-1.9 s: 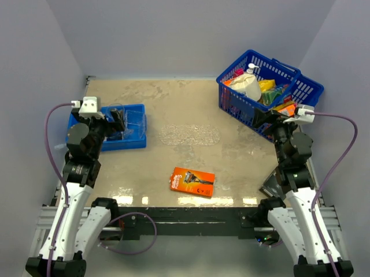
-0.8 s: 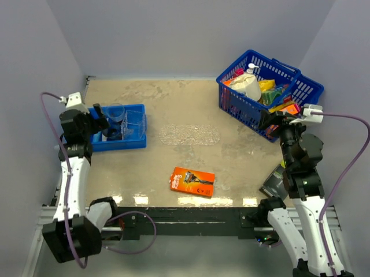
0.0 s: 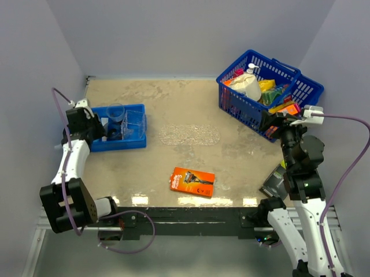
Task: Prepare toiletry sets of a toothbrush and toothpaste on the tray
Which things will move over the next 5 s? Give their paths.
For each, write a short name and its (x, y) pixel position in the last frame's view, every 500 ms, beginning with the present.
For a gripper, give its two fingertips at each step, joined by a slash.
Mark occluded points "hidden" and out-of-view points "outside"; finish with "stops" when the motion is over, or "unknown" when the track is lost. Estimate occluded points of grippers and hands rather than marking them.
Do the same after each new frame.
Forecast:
smoky glass cup with brown band: (114, 132) (114, 132) (114, 132) (114, 132) (113, 131) (110, 129) (103, 129) (101, 127) (115, 111) (159, 116) (173, 125)
robot's left gripper: (96, 133)/(104, 130) (100, 133)/(105, 132) (102, 132)/(103, 132) (103, 132)/(103, 132) (102, 129)/(102, 129) (99, 128)/(100, 128) (92, 128)/(93, 128) (90, 125)/(91, 124) (102, 106)/(103, 105) (151, 109)/(152, 109) (165, 120)/(166, 120)
robot's right gripper: (263, 110)/(286, 113) (263, 110)/(286, 113) (263, 110)/(286, 113) (264, 110)/(286, 113) (264, 110)/(286, 113) (264, 110)/(287, 113) (264, 110)/(286, 113) (263, 111)/(286, 115) (251, 110)/(270, 110) (213, 112)/(230, 108) (185, 117)/(200, 114)

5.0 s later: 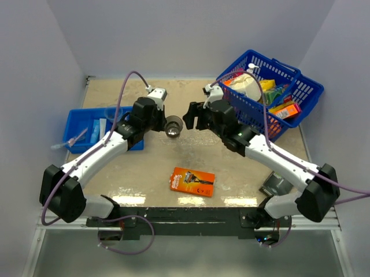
smoky glass cup with brown band: (173, 126) (172, 126) (174, 127) (178, 133) (185, 138) (188, 142) (187, 142) (186, 140) (184, 140) (181, 142) (177, 142)
robot's left gripper: (165, 120)/(166, 120) (165, 121)/(166, 121) (167, 121)/(168, 121) (168, 118)/(179, 122) (171, 119)/(183, 128) (175, 129)/(184, 137) (178, 134)/(184, 138) (181, 134)/(183, 136) (180, 133)/(181, 134) (176, 135)/(177, 135) (171, 136)/(173, 137)
robot's right gripper: (183, 117)/(198, 115) (176, 122)/(186, 121) (180, 125)/(183, 124) (186, 127)/(186, 127) (191, 128)/(191, 128) (192, 135)/(193, 135) (190, 135)/(190, 135) (191, 134)/(191, 134) (188, 129)/(190, 128) (185, 129)/(194, 125) (180, 134)/(190, 131)

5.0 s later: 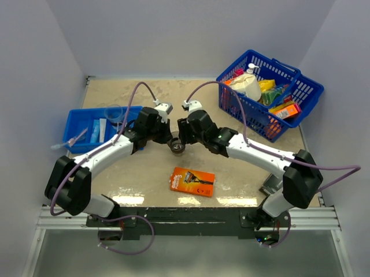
smoky glass cup with brown band: (177, 143) (175, 141) (176, 140) (179, 145) (183, 140) (179, 134) (175, 133) (172, 131) (170, 130) (168, 129) (167, 128)
robot's left gripper: (171, 136)/(172, 137) (169, 135)/(170, 135) (169, 136)/(170, 136) (168, 127)/(181, 133) (168, 129)/(180, 137) (141, 110)/(158, 116) (124, 110)/(144, 114) stops
robot's right gripper: (180, 135)/(190, 132) (180, 138)/(186, 136) (183, 139)/(183, 139) (188, 139)/(188, 139) (189, 135)/(189, 135) (184, 127)/(184, 127) (180, 126)/(180, 126) (178, 125)/(178, 125) (176, 124)/(176, 124) stops

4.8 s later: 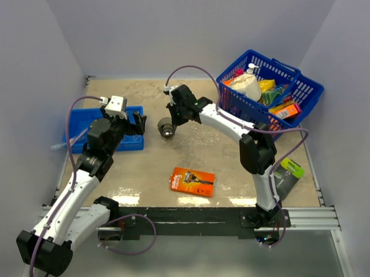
robot's right gripper: (174, 123)/(174, 123) (170, 122)/(177, 120) (167, 122)/(177, 118) (172, 124)/(181, 121) (171, 125)/(178, 123) (172, 124)/(176, 123) stops

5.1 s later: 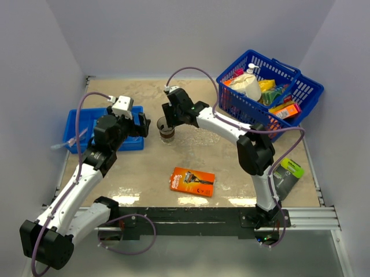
robot's left gripper: (130, 115)/(149, 120) (121, 115)/(141, 118) (101, 117)/(121, 115) (91, 115)/(112, 110) (93, 116)/(114, 111) stops
robot's right gripper: (168, 123)/(176, 120) (172, 118)/(184, 114) (157, 115)/(168, 111) (127, 126)/(135, 122) (122, 126)/(130, 123) (122, 121)/(129, 119) (123, 122)/(128, 121) (124, 123)/(126, 122) (124, 123)/(124, 123) (127, 121)/(128, 121) (129, 122)/(130, 121)

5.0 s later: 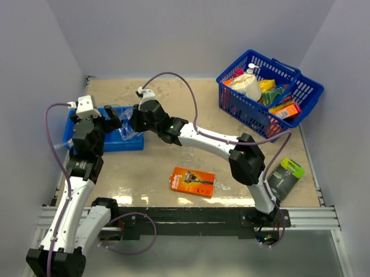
clear plastic toothbrush holder: (131, 123) (136, 113) (184, 97) (199, 114) (201, 126) (195, 131) (192, 133) (190, 133) (190, 134) stops
robot's right gripper: (130, 121)/(130, 121) (138, 110)/(139, 110) (186, 97)/(187, 97) (208, 110)/(209, 110) (207, 125)/(207, 125) (201, 128)/(201, 128) (198, 130)/(198, 130) (197, 130)/(197, 130) (198, 132)/(200, 133) (200, 130)/(206, 133) (198, 126)/(207, 127)

